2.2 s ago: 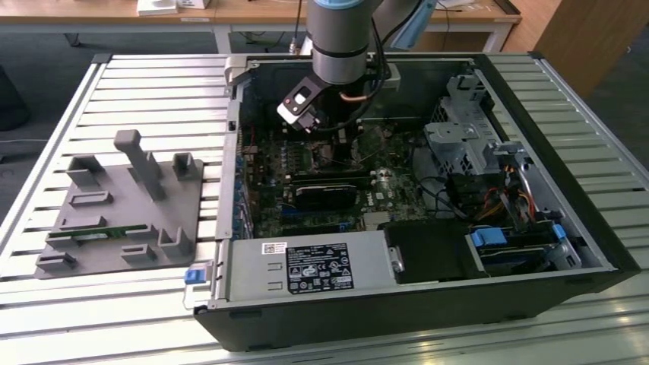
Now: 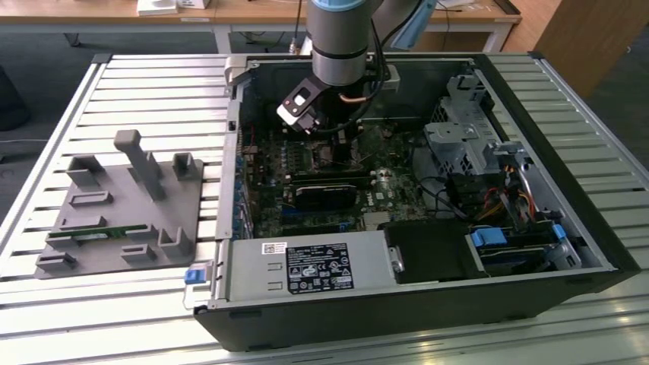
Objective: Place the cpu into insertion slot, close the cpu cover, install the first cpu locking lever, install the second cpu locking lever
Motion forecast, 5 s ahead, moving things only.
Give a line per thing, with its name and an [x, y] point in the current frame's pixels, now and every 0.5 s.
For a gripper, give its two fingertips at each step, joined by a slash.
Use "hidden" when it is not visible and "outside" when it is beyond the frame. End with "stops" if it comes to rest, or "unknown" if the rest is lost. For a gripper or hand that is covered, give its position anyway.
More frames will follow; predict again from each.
gripper: [336, 174]/[333, 154] [336, 174]/[333, 153] [336, 173]/[333, 152] [336, 173]/[333, 152] [336, 171]/[333, 150] [337, 169]/[333, 149] [336, 165]/[334, 153] [335, 162]/[334, 156] stops

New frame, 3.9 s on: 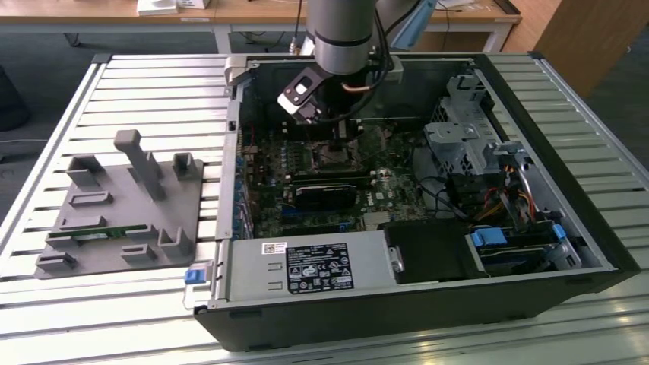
gripper: [335, 159]/[335, 158] [335, 158]/[335, 157] [335, 157]/[335, 156] [335, 155]/[335, 155] [335, 154]/[335, 153] [336, 151]/[336, 150] [336, 146]/[336, 145] [337, 143]/[336, 143] [337, 144]/[337, 143] [337, 146]/[337, 145] [345, 146]/[345, 145]

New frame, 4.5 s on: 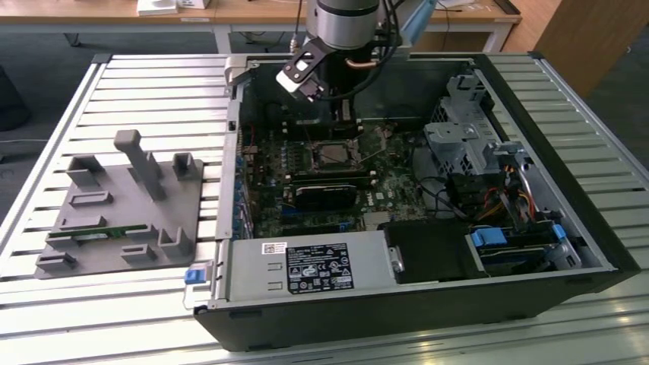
gripper: [337, 146]/[337, 145] [345, 146]/[345, 145] [348, 144]/[348, 143] [353, 142]/[353, 141] [363, 141]/[363, 140] [368, 141]/[368, 141] [370, 142]/[370, 141] [373, 143]/[372, 142] [377, 143]/[377, 142] [381, 142]/[380, 141] [385, 141]/[384, 141]

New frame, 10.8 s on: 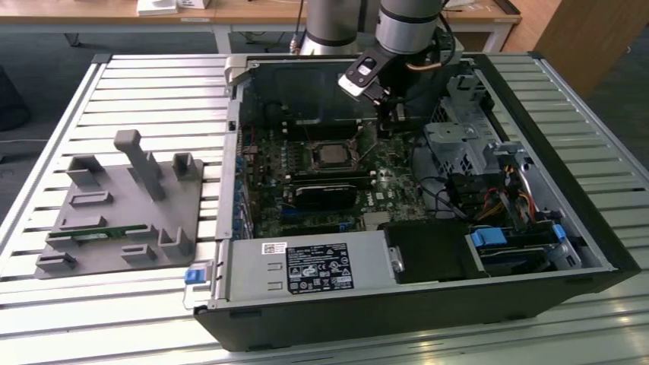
gripper: [380, 145]/[380, 144] [378, 145]/[378, 144] [376, 145]/[376, 144] [375, 145]/[375, 144] [373, 145]/[373, 144] [372, 145]/[372, 145] [371, 145]/[370, 145] stops

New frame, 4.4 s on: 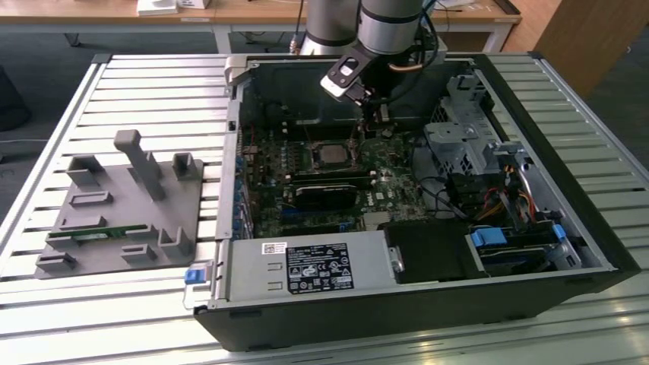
gripper: [367, 146]/[367, 145] [366, 146]/[366, 145] [366, 146]/[366, 145] [365, 146]/[365, 145] [364, 146]/[364, 145] [363, 146]/[363, 145] [363, 146]/[363, 145] [361, 146]/[361, 145] [360, 146]/[359, 146] [357, 148]/[357, 147] [354, 149]/[354, 149]

